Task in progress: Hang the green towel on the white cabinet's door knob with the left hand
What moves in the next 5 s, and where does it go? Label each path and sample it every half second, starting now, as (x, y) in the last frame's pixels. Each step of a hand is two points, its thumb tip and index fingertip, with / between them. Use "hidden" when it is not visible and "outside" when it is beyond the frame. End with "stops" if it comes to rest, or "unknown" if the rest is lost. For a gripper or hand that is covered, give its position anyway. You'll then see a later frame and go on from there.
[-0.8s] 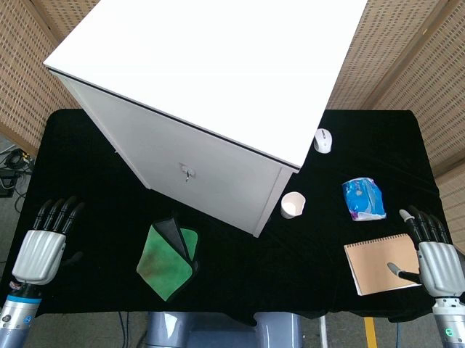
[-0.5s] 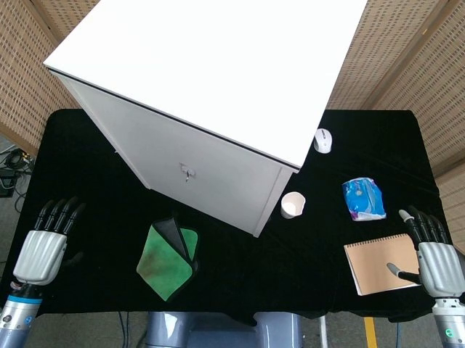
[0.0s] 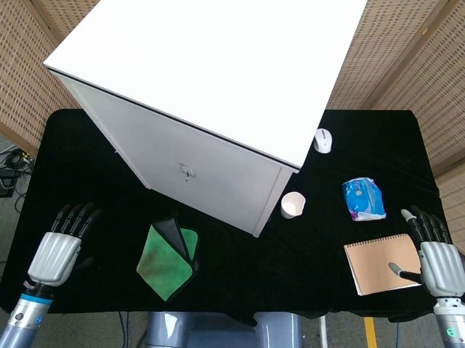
green and gray towel: (169, 258) (169, 258) (169, 258) (169, 258) (169, 258) (169, 258) (172, 255) (179, 247) (179, 239) (181, 242) (183, 242)
left robot hand: (92, 260)/(100, 210) (126, 255)/(139, 222) (153, 241)/(163, 211) (155, 239)/(162, 215) (159, 235)/(163, 220) (164, 231)/(168, 222) (167, 224)/(171, 215) (169, 212)/(174, 206) (167, 202)/(172, 206) (168, 201)/(174, 207) (171, 200)/(177, 206)

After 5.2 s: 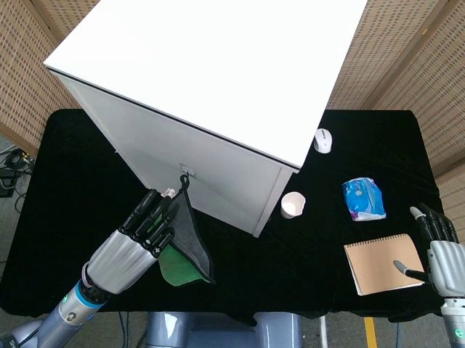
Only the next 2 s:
green and gray towel: (184, 241) (183, 243) (182, 244) (185, 224) (185, 224)
left robot hand: (172, 200)/(179, 205) (171, 202)/(178, 207) (174, 210)/(182, 203) (153, 241)/(162, 215) (100, 260)/(104, 209)

